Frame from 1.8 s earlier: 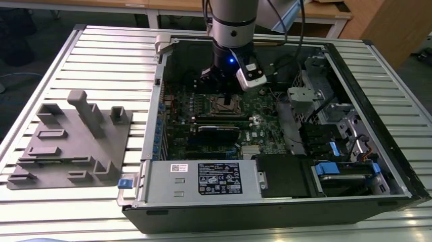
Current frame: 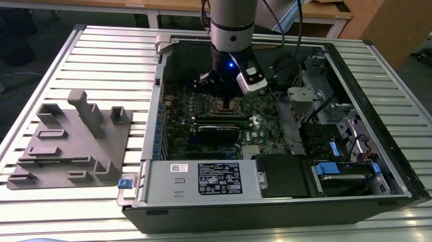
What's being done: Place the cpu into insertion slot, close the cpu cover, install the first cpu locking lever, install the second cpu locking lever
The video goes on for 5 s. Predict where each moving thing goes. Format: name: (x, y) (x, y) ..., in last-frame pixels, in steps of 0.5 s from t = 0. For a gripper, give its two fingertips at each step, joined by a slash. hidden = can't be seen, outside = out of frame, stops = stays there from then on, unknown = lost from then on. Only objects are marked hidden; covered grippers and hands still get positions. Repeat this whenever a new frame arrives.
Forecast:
gripper: (227, 106)/(226, 106) (225, 108)/(225, 108) (225, 109)/(225, 109) (225, 109)/(225, 109) (225, 109)/(225, 109) (225, 109)/(225, 109) (225, 109)/(225, 109) (222, 110)/(222, 110) (219, 110)/(219, 110) stops

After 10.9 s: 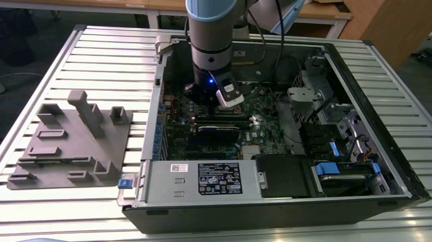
gripper: (212, 112)/(212, 112) (212, 112)/(211, 112) (212, 111)/(212, 111) (212, 107)/(212, 107) (213, 103)/(212, 103) (213, 100)/(213, 100) (213, 98)/(213, 98) (213, 98)/(213, 98) (214, 98)/(213, 98) (216, 98)/(216, 98) (220, 98)/(219, 98)

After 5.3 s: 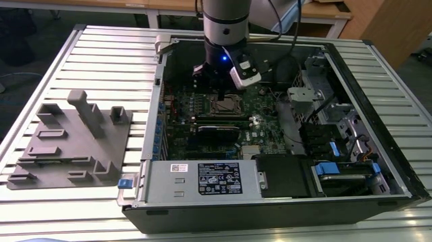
gripper: (221, 98)/(221, 98) (223, 98)/(223, 98) (224, 100)/(223, 100) (224, 101)/(224, 101) (224, 103)/(223, 103) (224, 103)/(223, 103) (224, 103)/(223, 103) (221, 104)/(221, 104) (219, 106)/(219, 106) (217, 108)/(217, 108) (216, 110)/(215, 110)

